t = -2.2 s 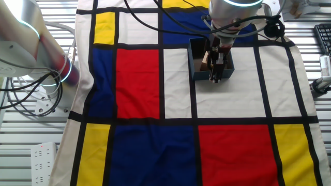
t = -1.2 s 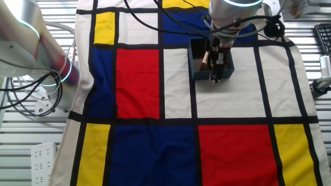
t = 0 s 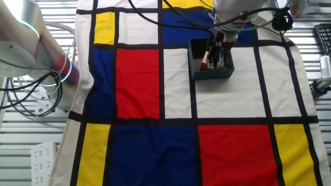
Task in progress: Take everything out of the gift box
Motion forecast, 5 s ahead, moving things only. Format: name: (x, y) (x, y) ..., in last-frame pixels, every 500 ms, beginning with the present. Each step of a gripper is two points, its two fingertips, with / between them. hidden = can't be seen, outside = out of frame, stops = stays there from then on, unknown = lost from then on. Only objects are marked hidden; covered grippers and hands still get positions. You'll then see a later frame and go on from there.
black robot gripper: (213, 68)/(210, 61) (213, 66)/(210, 61) (213, 66)/(210, 61) (213, 66)/(210, 61) (213, 66)/(210, 61) (213, 67)/(210, 62) (219, 63)/(217, 58) (222, 62)/(219, 58) (225, 62)/(222, 57) (227, 62)/(224, 57) (227, 61)/(225, 56)

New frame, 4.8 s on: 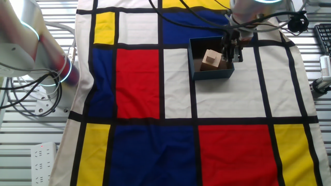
black robot gripper: (228, 61)/(225, 56) (227, 61)/(224, 56) (236, 55)/(233, 50) (231, 57)/(229, 52) (237, 60)/(233, 55) (256, 74)/(253, 68) (261, 60)/(257, 54) (246, 44)/(243, 40) (237, 41)/(235, 36) (235, 45)/(233, 41) (233, 49)/(231, 44)

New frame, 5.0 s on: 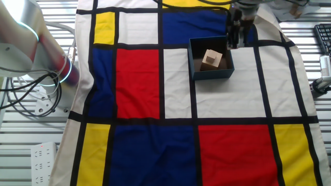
black robot gripper: (233, 49)/(231, 44) (253, 65)/(250, 60) (278, 89)/(275, 83) (267, 90)/(264, 84) (252, 85)/(249, 79) (227, 69)/(224, 64) (222, 67)/(220, 62) (222, 67)/(219, 62) (221, 67)/(219, 62) (221, 67)/(219, 62) (218, 63)/(216, 58)

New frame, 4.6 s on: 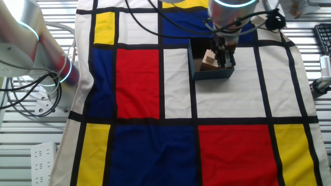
black robot gripper: (221, 67)/(219, 62) (218, 62)/(215, 57) (215, 57)/(213, 52) (215, 52)/(213, 48) (214, 51)/(213, 46) (212, 53)/(212, 48) (211, 54)/(211, 49) (210, 55)/(210, 50) (212, 58)/(213, 52) (211, 60)/(212, 53) (211, 60)/(212, 54)

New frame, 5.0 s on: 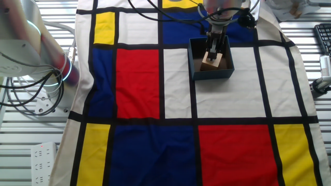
small wooden cube: (210, 59) (210, 59) (210, 59) (212, 58) (214, 55) (213, 58) (210, 71) (208, 84) (207, 87) (206, 92) (205, 97)
black robot gripper: (211, 60)/(212, 54) (210, 61)/(212, 55) (210, 62)/(211, 55) (211, 61)/(212, 55) (214, 57)/(215, 52) (214, 61)/(213, 54) (213, 75)/(210, 68) (213, 89)/(207, 81) (212, 93)/(206, 84) (212, 96)/(205, 87) (213, 97)/(206, 85)

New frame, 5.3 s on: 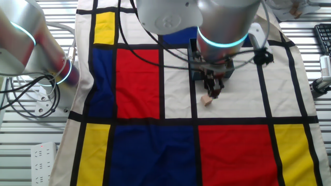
black robot gripper: (214, 98)/(207, 84) (214, 81)/(206, 67) (218, 67)/(208, 52) (217, 60)/(204, 47) (217, 57)/(200, 45) (217, 55)/(197, 45) (219, 55)/(194, 45) (219, 55)/(195, 45) (218, 56)/(195, 44) stops

